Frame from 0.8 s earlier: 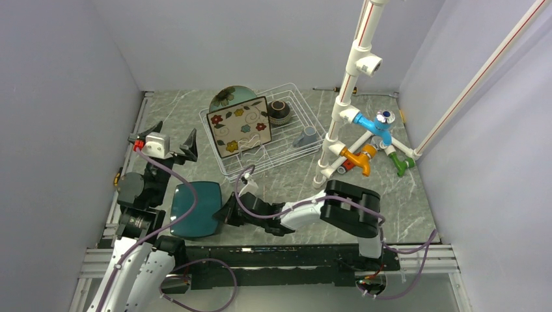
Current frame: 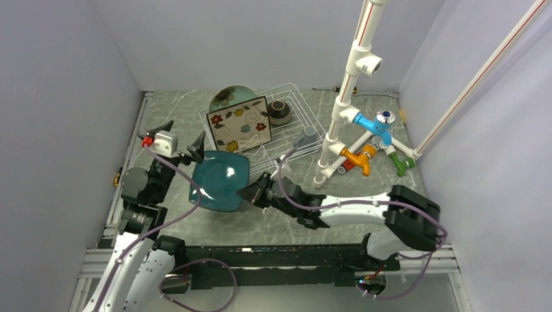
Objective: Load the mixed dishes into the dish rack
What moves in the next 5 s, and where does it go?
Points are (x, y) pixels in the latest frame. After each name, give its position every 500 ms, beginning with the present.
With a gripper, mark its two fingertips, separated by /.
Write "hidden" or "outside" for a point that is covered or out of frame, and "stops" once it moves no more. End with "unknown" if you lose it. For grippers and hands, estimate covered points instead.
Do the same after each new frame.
teal square plate: (220, 181) (249, 166) (258, 165) (261, 165) (261, 166) (257, 163) (248, 158) (243, 146) (242, 139) stops
robot's left gripper: (173, 121)/(204, 131) (194, 124)/(219, 135) (226, 133)/(241, 146) (246, 143)/(250, 151) (252, 149)/(252, 152) (250, 151)/(250, 152) (235, 147)/(236, 149) (224, 136)/(225, 138) (228, 133)/(229, 134) (231, 131)/(232, 132) (233, 129)/(234, 130)
robot's right gripper: (237, 192)/(238, 192) (266, 179)/(267, 180) (279, 177)/(279, 177) (280, 180)/(281, 180) (281, 179)/(282, 179) (278, 179)/(283, 178) (269, 174)/(287, 172) (271, 176)/(291, 174) stops

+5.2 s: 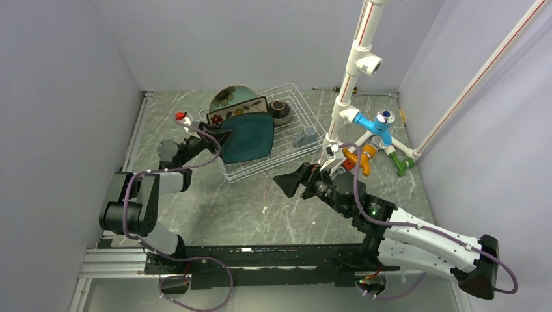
teal square plate: (247, 138) (246, 138) (249, 139) (251, 141) (253, 145) stops
robot's left gripper: (233, 127)/(234, 129) (231, 125)/(232, 127) (236, 130)/(237, 131) (236, 129)/(237, 131) (241, 139)/(242, 140) (241, 138)/(243, 140) (241, 137)/(243, 138) (243, 136)/(244, 137) (238, 138)/(246, 143) (231, 135)/(249, 145) (211, 129)/(231, 136)

